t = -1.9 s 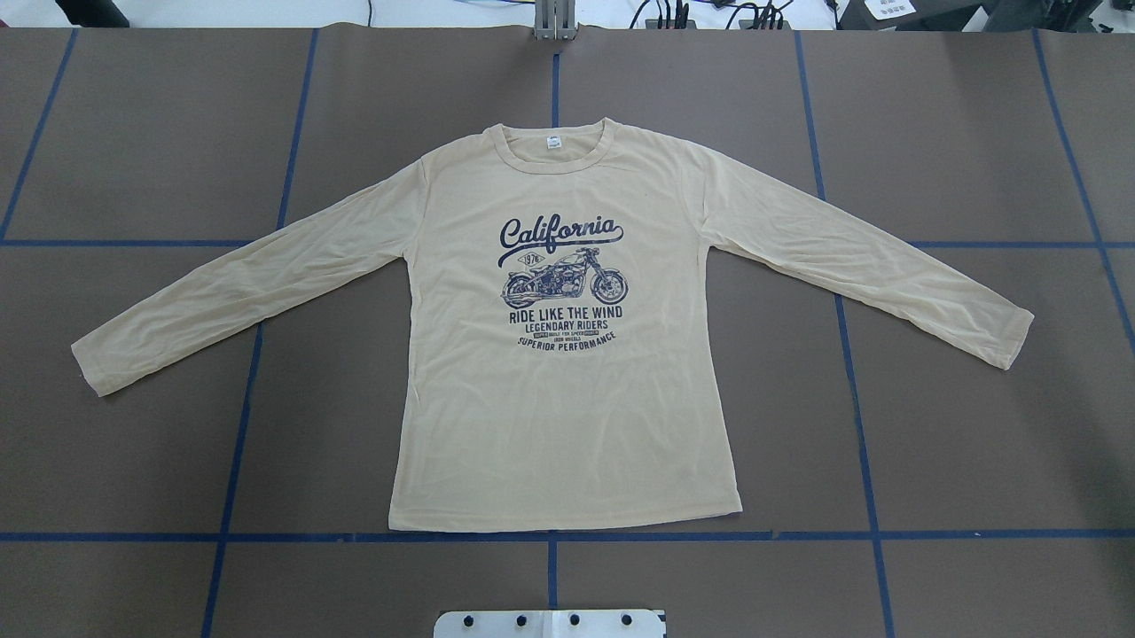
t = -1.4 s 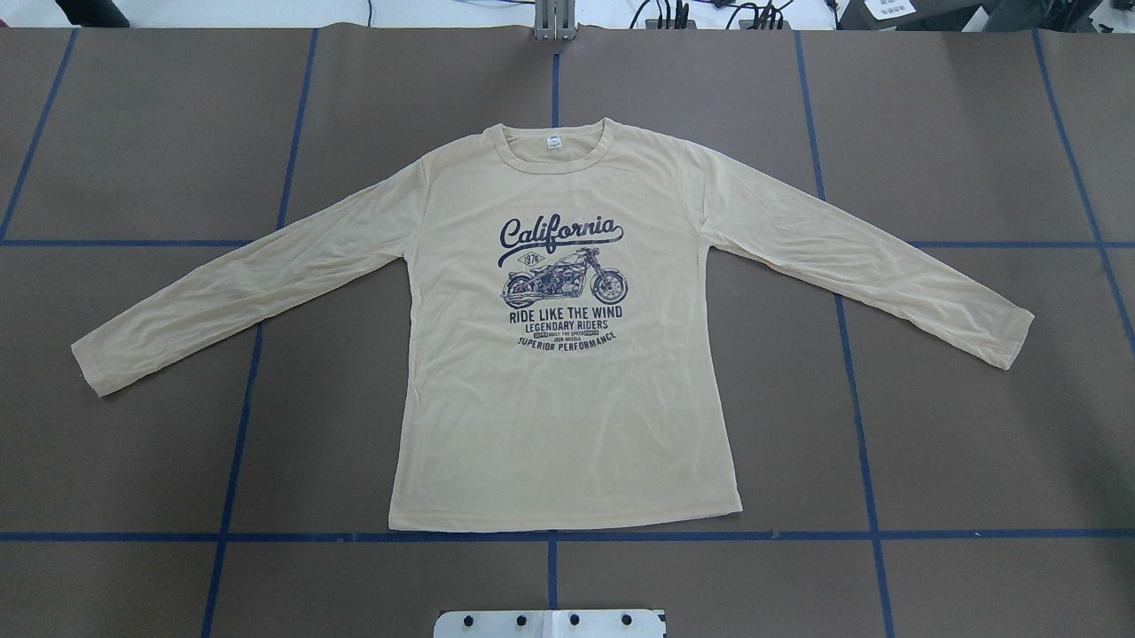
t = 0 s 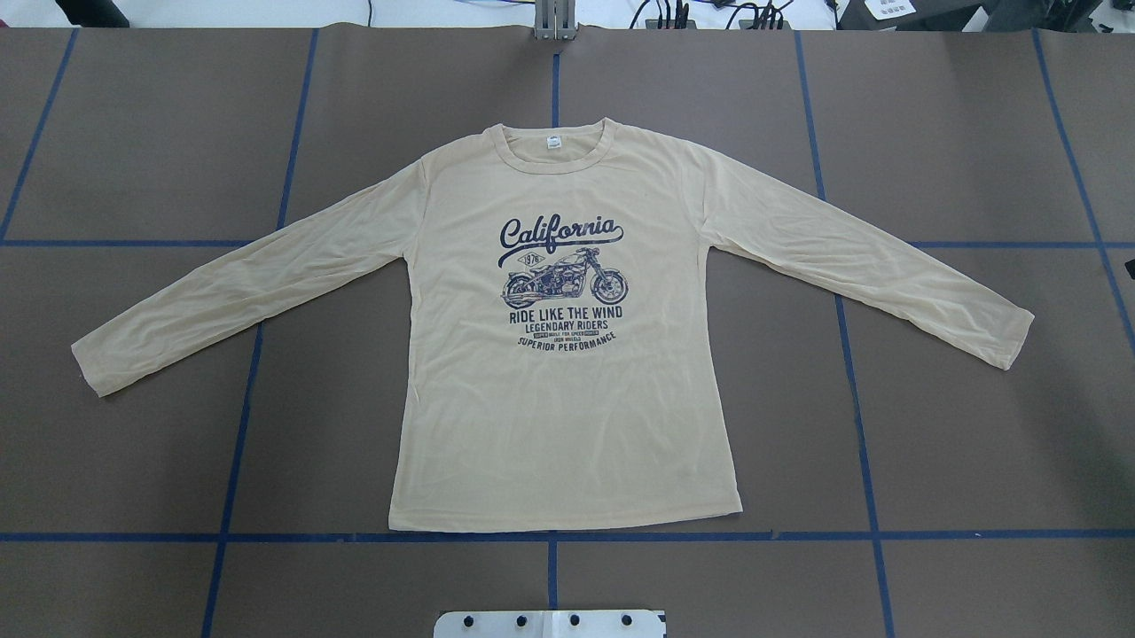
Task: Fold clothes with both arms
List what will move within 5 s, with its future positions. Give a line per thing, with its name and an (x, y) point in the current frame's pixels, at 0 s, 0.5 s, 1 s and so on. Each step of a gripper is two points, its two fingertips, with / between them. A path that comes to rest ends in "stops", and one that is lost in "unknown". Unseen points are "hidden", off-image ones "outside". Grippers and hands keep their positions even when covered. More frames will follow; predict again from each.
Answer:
cream long-sleeve shirt: (559, 319) (559, 319) (559, 319) (559, 319) (559, 319) (559, 319) (557, 319) (542, 321) (524, 324) (518, 326) (514, 328)
robot's right gripper: outside (1055, 250)/(1113, 245) (1016, 260)/(1074, 274) (1005, 288)/(1063, 306) (1005, 306)/(1055, 321) (1015, 316)/(1026, 319) (993, 299)/(994, 299) (826, 216)/(826, 216) (599, 178)/(600, 179) (462, 185)/(464, 185) (393, 207)/(404, 212)

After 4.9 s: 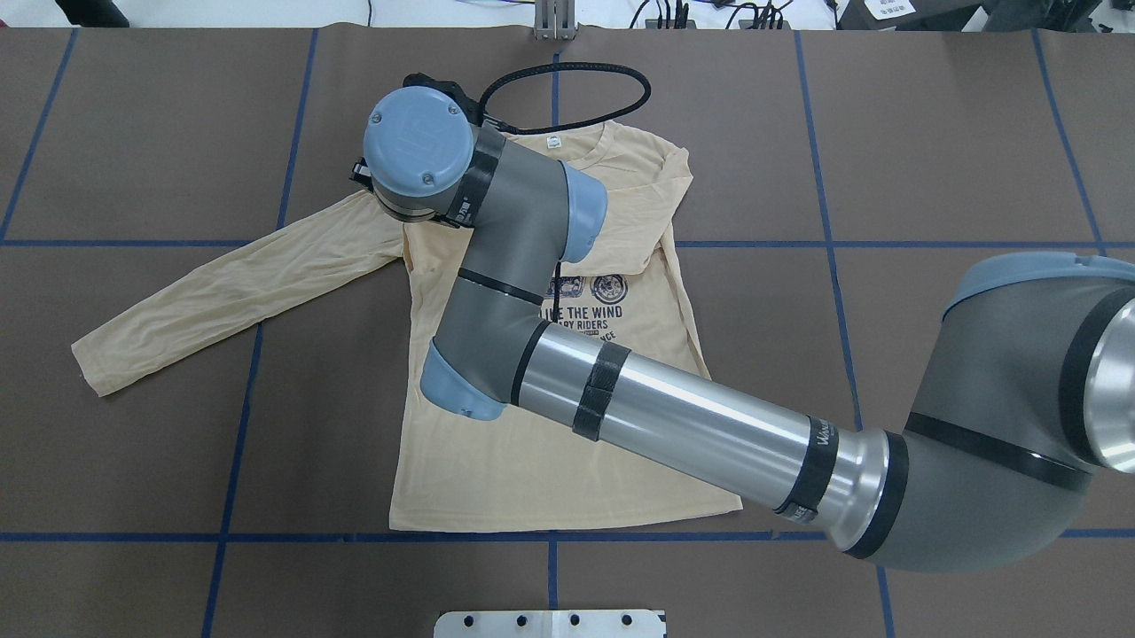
cream long-sleeve shirt: (514, 328) (514, 328) (514, 328) (514, 328) (514, 328) (514, 328) (514, 328) (516, 328) (530, 328) (545, 331) (557, 335)
robot's left gripper: outside (11, 251)/(69, 268) (6, 295)/(62, 308) (38, 321)/(70, 329) (61, 338)/(90, 345) (68, 344)/(94, 350) (79, 348)/(90, 350) (121, 340)/(121, 340) (298, 251)/(298, 251) (543, 218)/(543, 217) (678, 264)/(679, 264)
robot's right gripper: (407, 206)/(412, 208) (362, 195)/(414, 218) (387, 186)/(452, 216) (398, 190)/(462, 220) (404, 194)/(467, 223) (405, 195)/(469, 225) (406, 196)/(469, 225) (443, 197)/(506, 227) (634, 195)/(694, 220) (799, 194)/(860, 208) (835, 194)/(896, 207)

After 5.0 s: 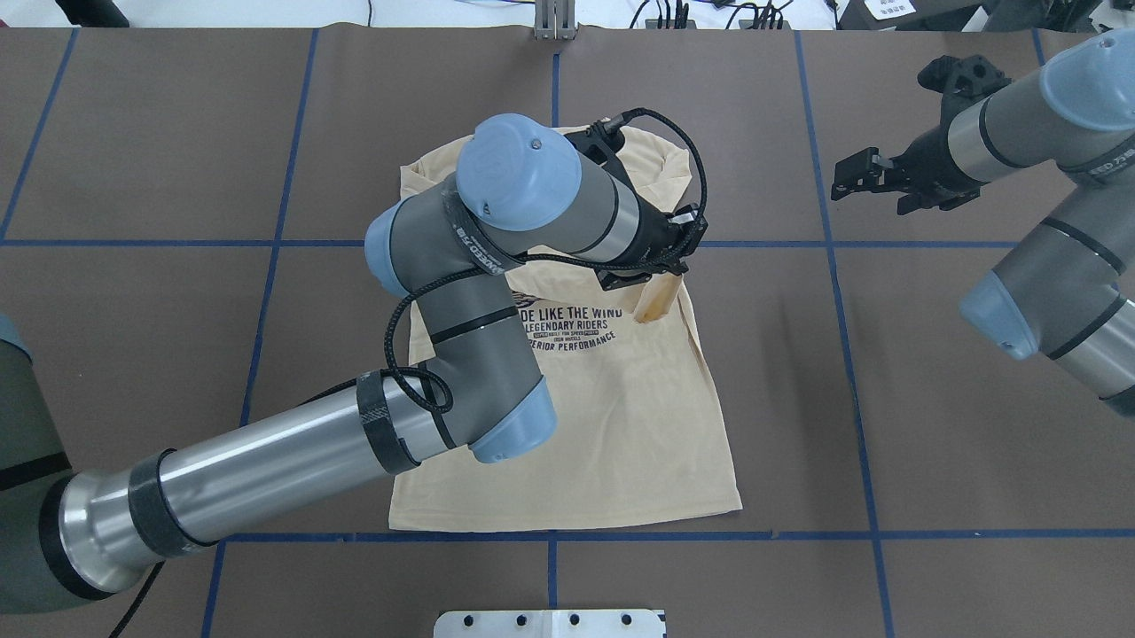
robot's left gripper: (679, 265)/(679, 264) (703, 267)/(704, 267) (667, 245)/(712, 218) (515, 230)/(573, 200) (479, 232)/(536, 203) (477, 232)/(535, 203) (477, 232)/(535, 203) (476, 235)/(534, 205) (421, 314)/(478, 287) (395, 455)/(452, 433) (361, 520)/(412, 500)
robot's right gripper: (835, 194)/(897, 207) (846, 196)/(907, 209) (818, 217)/(879, 236) (708, 336)/(765, 369) (686, 442)/(743, 484) (695, 470)/(749, 512) (708, 476)/(754, 512) (722, 489)/(734, 499) stops

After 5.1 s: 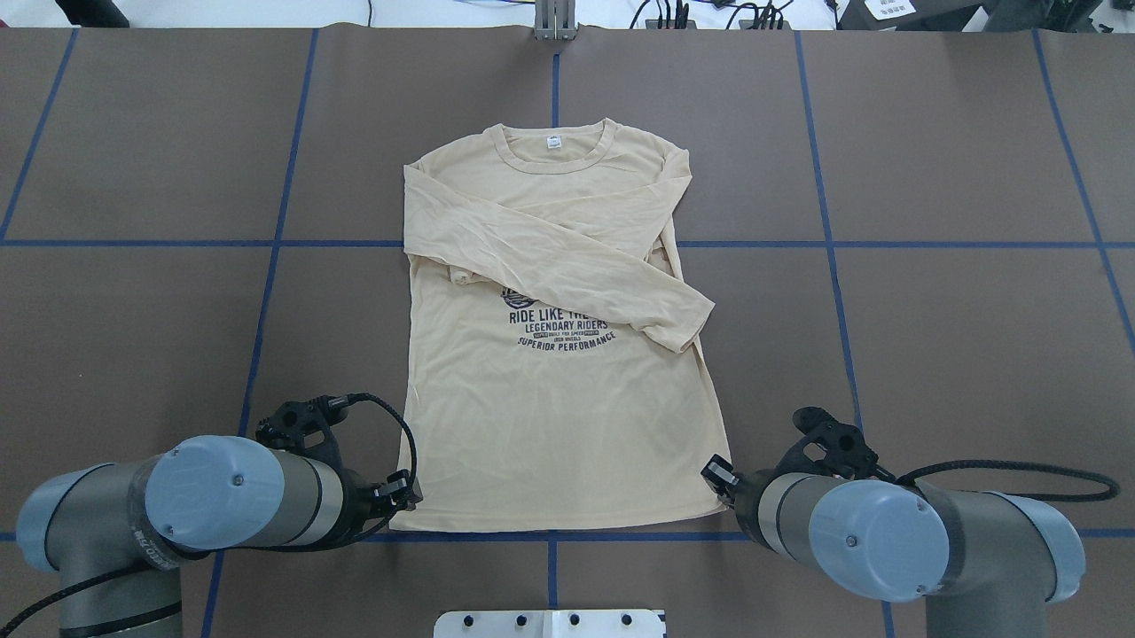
cream long-sleeve shirt: (557, 335) (557, 335) (557, 335) (557, 335) (557, 335) (561, 360) (560, 350) (557, 312) (558, 274) (556, 262) (553, 257)
robot's left gripper: (361, 526)/(411, 506) (365, 536)/(411, 517) (377, 536)/(418, 518) (390, 531)/(409, 523) (403, 526)/(404, 526) (378, 535)/(378, 535) (369, 476)/(369, 476) (388, 290)/(388, 290) (397, 199)/(397, 199) (407, 180)/(407, 180) (403, 175)/(403, 175)
robot's right gripper: (727, 495)/(727, 495) (729, 495)/(730, 496) (732, 496)/(732, 496) (733, 497)/(733, 497) (732, 495)/(733, 495) (773, 503)/(773, 503) (772, 450)/(772, 450) (743, 280)/(744, 280) (718, 187)/(719, 187) (698, 169)/(698, 169) (691, 161)/(691, 162)

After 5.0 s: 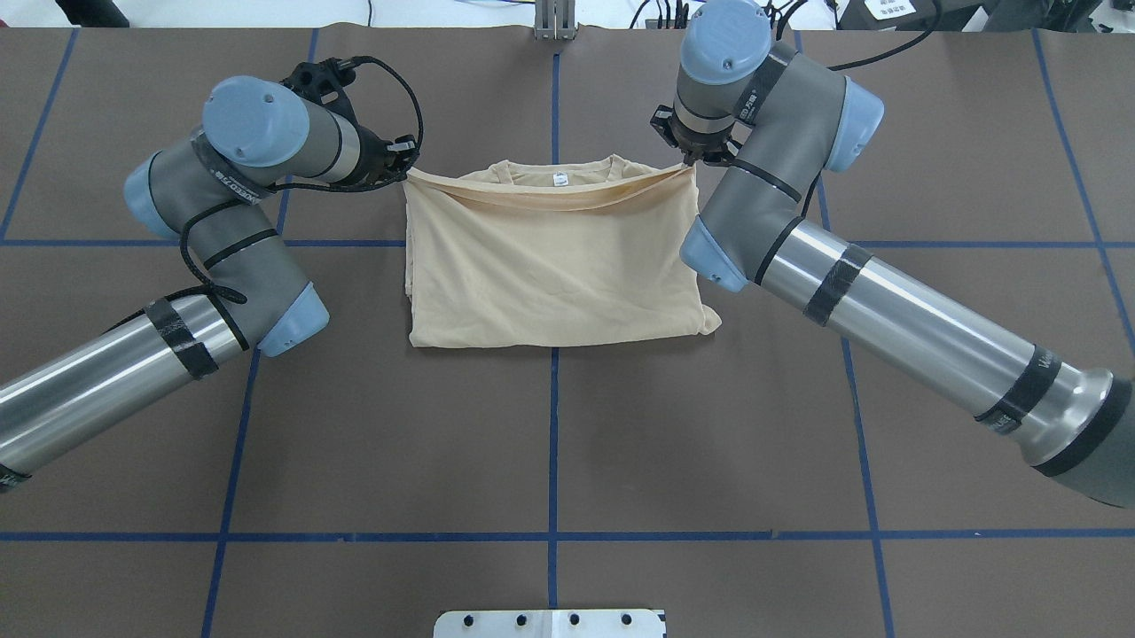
cream long-sleeve shirt: (553, 257) (553, 259) (553, 259) (553, 259) (553, 259) (553, 259) (553, 259) (553, 259) (587, 279) (620, 327) (633, 370)
robot's left gripper: (403, 175)/(403, 175) (395, 174)/(411, 168) (385, 163)/(411, 154) (363, 160)/(392, 152) (349, 167)/(380, 159) stops
robot's right gripper: (691, 161)/(691, 162) (679, 151)/(693, 158) (666, 142)/(708, 164) (677, 228)/(724, 263) (677, 298)/(720, 336) (688, 309)/(727, 344) (700, 320)/(714, 334) (704, 322)/(704, 322) (746, 341)/(746, 341) (734, 453)/(735, 453) (712, 580)/(741, 605)

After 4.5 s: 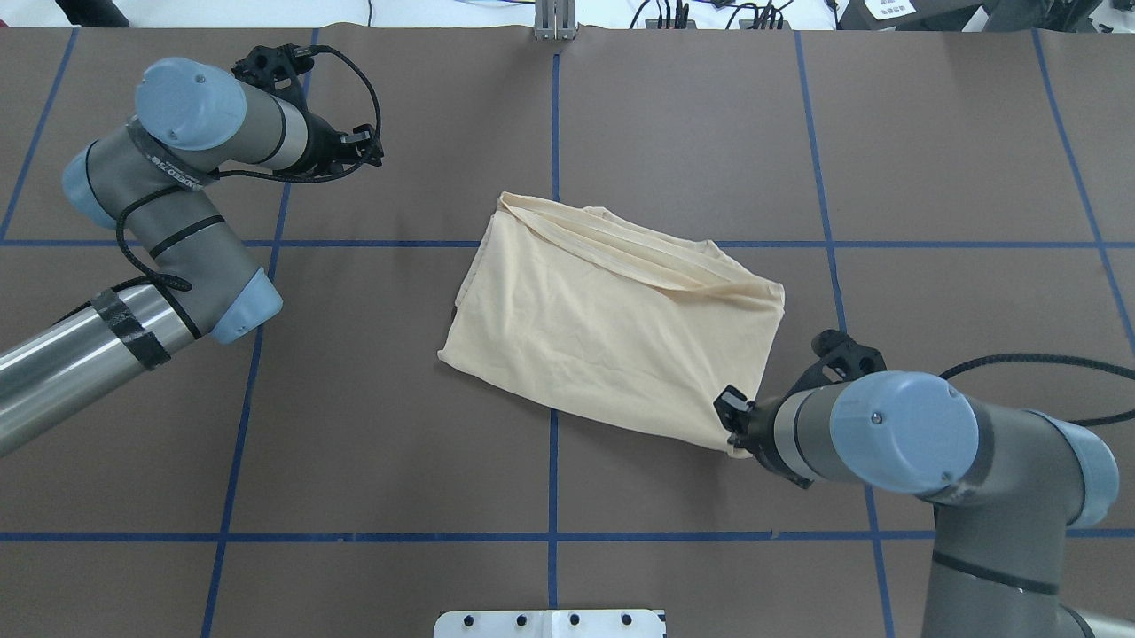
cream long-sleeve shirt: (619, 324) (632, 367) (640, 393) (640, 393) (640, 393) (640, 393) (640, 393) (640, 393) (626, 380) (611, 366) (587, 343)
robot's left gripper: (345, 171)/(379, 161) (351, 173)/(386, 162) (385, 256)/(424, 239) (418, 350)/(456, 328) (445, 387)/(481, 367) (461, 382)/(483, 369) (454, 376)/(475, 365) (452, 373)/(470, 364) (462, 365)/(463, 365) (457, 290)/(458, 290) (457, 188)/(458, 188)
robot's right gripper: (736, 441)/(737, 441) (712, 582)/(739, 605) (696, 428)/(753, 486) (726, 263)/(787, 307) (740, 236)/(802, 276) (746, 238)/(807, 278) (747, 241)/(808, 280) (747, 243)/(808, 282) (746, 246)/(807, 285) (736, 257)/(797, 295) (675, 316)/(736, 351)

